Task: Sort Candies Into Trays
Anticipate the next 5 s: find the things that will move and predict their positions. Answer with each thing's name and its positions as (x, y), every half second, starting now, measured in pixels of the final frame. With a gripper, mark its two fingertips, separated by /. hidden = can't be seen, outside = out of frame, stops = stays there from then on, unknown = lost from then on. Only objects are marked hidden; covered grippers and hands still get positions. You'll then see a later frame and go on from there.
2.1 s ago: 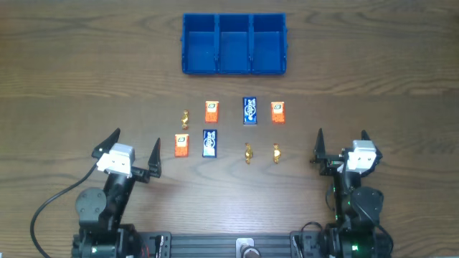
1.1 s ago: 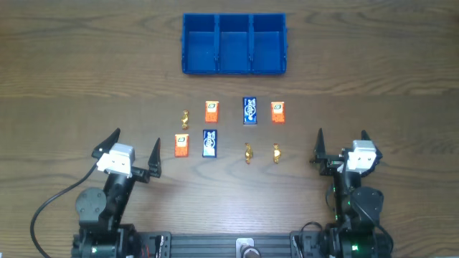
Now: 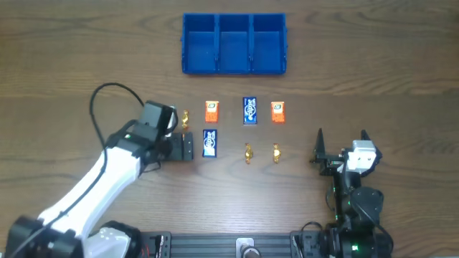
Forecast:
orange Tic Tac box: (181, 145) (183, 139) (184, 132) hidden hidden (200, 38) hidden (202, 52) stops
robot's left gripper: (165, 140)/(196, 141) (168, 137)/(197, 137) (182, 138)/(191, 138) (192, 58)/(204, 57) (197, 20)/(208, 19) (192, 22)/(220, 22) (208, 100)/(235, 102) (207, 110)/(231, 110) (212, 109)/(225, 108) (212, 90)/(223, 90) (195, 25)/(206, 25)

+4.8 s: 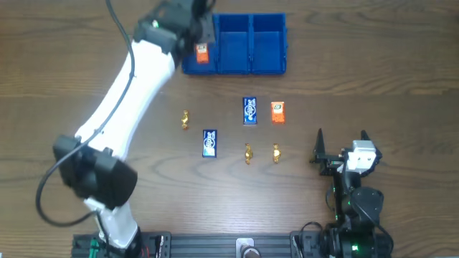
orange Tic Tac box: (278, 113) (278, 113) (278, 113) hidden (278, 113) hidden hidden hidden (210, 56) stops
robot's left gripper: (196, 16)/(208, 15) (196, 31)/(207, 30) (231, 36)/(262, 39) (274, 108)/(300, 111) (272, 110)/(296, 110) (277, 110)/(288, 110) (228, 16)/(242, 14) (200, 27)/(211, 26) (192, 32)/(220, 32) (125, 11)/(174, 10) (92, 105)/(138, 111)

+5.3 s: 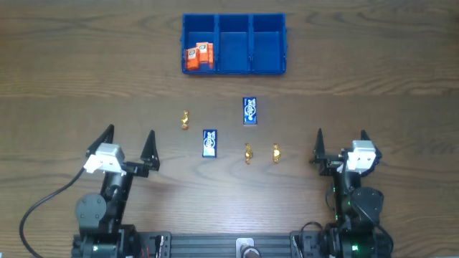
blue Eclipse gum pack: (209, 143) (209, 143) (209, 143) (209, 143) (209, 143) (209, 143) (209, 143) (213, 118) (217, 92) (225, 65) (234, 48)
robot's right gripper: (321, 130)/(361, 130) (321, 130)/(361, 130) (321, 130)/(361, 130) (321, 130)/(361, 130) (320, 127)/(357, 130) (265, 96)/(299, 97) (198, 134)/(231, 129) (196, 149)/(223, 147) (207, 142)/(216, 142) (236, 23)/(246, 24) (231, 34)/(240, 34)

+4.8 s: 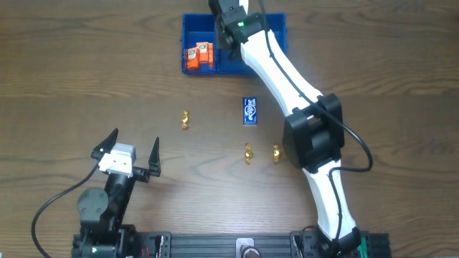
blue Eclipse gum pack: (250, 111) (250, 111) (250, 111) hidden hidden hidden hidden hidden (244, 55) stops
robot's right gripper: (231, 33)/(241, 33) (224, 34)/(246, 33) (238, 58)/(268, 57) (236, 117)/(261, 117) (244, 118)/(254, 118) (239, 21)/(250, 21) (232, 40)/(242, 40) (230, 36)/(241, 36) (220, 40)/(247, 40) (168, 99)/(198, 93) (176, 122)/(201, 119)

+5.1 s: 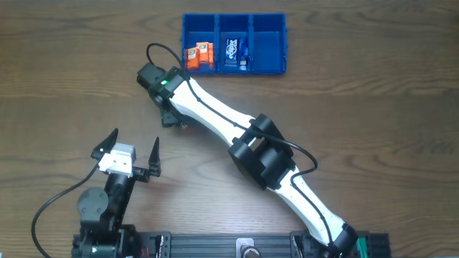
gold-wrapped candy: (185, 120) (187, 120) hidden hidden hidden (260, 61) stops
robot's right gripper: (177, 121)/(200, 119) (183, 120)/(194, 120) (196, 108)/(200, 107) (272, 27)/(277, 28) (263, 34)/(276, 35) (245, 58)/(277, 58) (234, 151)/(262, 150) (238, 154)/(260, 154) (246, 154)/(251, 154) (273, 30)/(279, 31) (270, 34)/(275, 35)

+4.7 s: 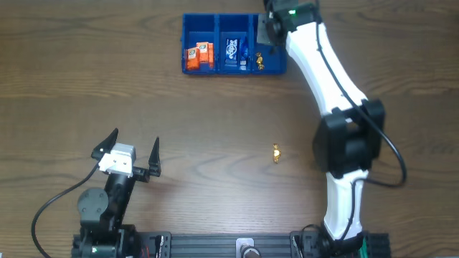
gold-wrapped candy: (276, 153) (276, 153) (276, 153) (276, 153) hidden hidden hidden hidden (274, 62) stops
robot's right gripper: (272, 32)/(277, 33) (262, 34)/(281, 35) (261, 90)/(288, 90) (264, 151)/(287, 153) (269, 154)/(286, 155) (274, 152)/(279, 153) (273, 27)/(278, 28) (271, 33)/(276, 33) (259, 27)/(287, 28) (318, 55)/(364, 60) (330, 122)/(369, 128)

